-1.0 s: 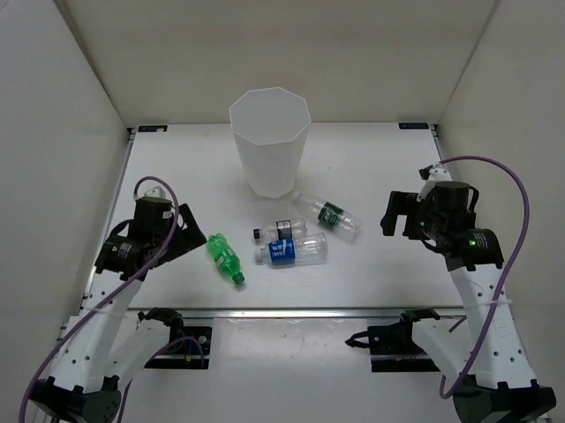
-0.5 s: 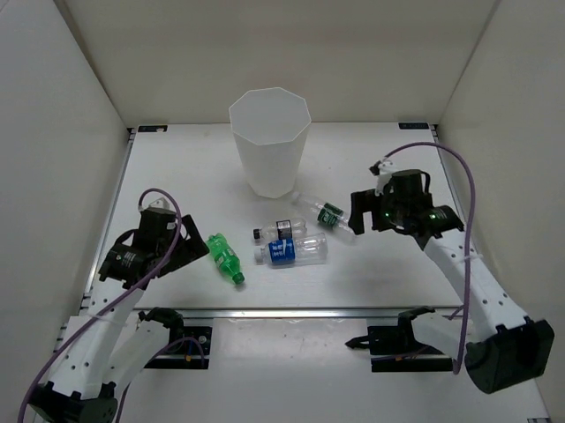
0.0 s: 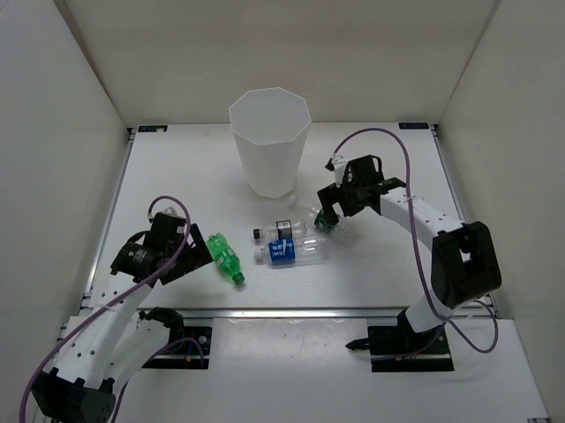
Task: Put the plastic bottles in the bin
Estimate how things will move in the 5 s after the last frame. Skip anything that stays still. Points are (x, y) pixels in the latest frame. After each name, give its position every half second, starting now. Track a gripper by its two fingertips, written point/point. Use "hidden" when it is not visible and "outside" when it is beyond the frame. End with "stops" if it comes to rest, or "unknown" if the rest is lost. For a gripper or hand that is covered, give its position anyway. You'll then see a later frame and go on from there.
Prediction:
clear bottle with green label: (323, 219) (332, 202) (336, 177) (311, 171) (286, 165) (273, 165) hidden hidden hidden hidden hidden
green plastic bottle: (225, 258) (225, 258) (225, 258) (225, 258) (225, 258) (222, 260) (224, 220) (251, 127) (282, 97) hidden hidden
robot's left gripper: (182, 272)/(211, 258) (181, 270)/(210, 256) (185, 263)/(214, 250) (194, 258)/(222, 244) (196, 257)/(223, 243) (205, 260)/(232, 249) (206, 256)/(227, 248) (236, 90)/(261, 85) (261, 99)/(293, 96) (200, 153)/(234, 146) (169, 245)/(200, 232)
robot's right gripper: (328, 218)/(350, 205) (326, 219)/(334, 214) (345, 167)/(358, 161) (281, 89)/(295, 81) (282, 100)/(308, 86) (393, 167)/(426, 171) (387, 201)/(418, 206) (359, 227)/(387, 223) (342, 236)/(364, 223) (303, 257)/(316, 235) (297, 255)/(309, 232)

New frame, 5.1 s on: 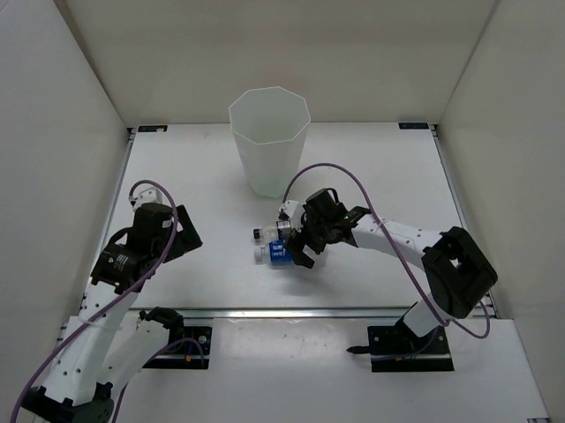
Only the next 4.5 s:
clear bottle with blue label: (292, 251) (289, 258) (280, 183) (273, 122) hidden hidden hidden hidden hidden hidden
small bottle with black cap: (281, 231) (281, 231) (281, 231) (281, 231) (281, 231) (281, 231) (283, 235) (275, 171) hidden (271, 135)
robot's left gripper: (166, 248)/(197, 234) (161, 247)/(193, 234) (171, 247)/(202, 235) (174, 249)/(204, 238) (232, 223)/(258, 228) (257, 215)/(277, 229) (273, 229)/(289, 245) (279, 198)/(296, 211) (264, 83)/(289, 89) (242, 108)/(276, 110)
robot's right gripper: (297, 262)/(308, 238) (304, 278)/(310, 264) (270, 164)/(280, 147) (270, 119)/(291, 99) (322, 140)/(348, 124) (356, 205)/(381, 198) (361, 210)/(386, 206) (369, 208)/(396, 204) (368, 211)/(394, 208) (380, 211)/(408, 212)

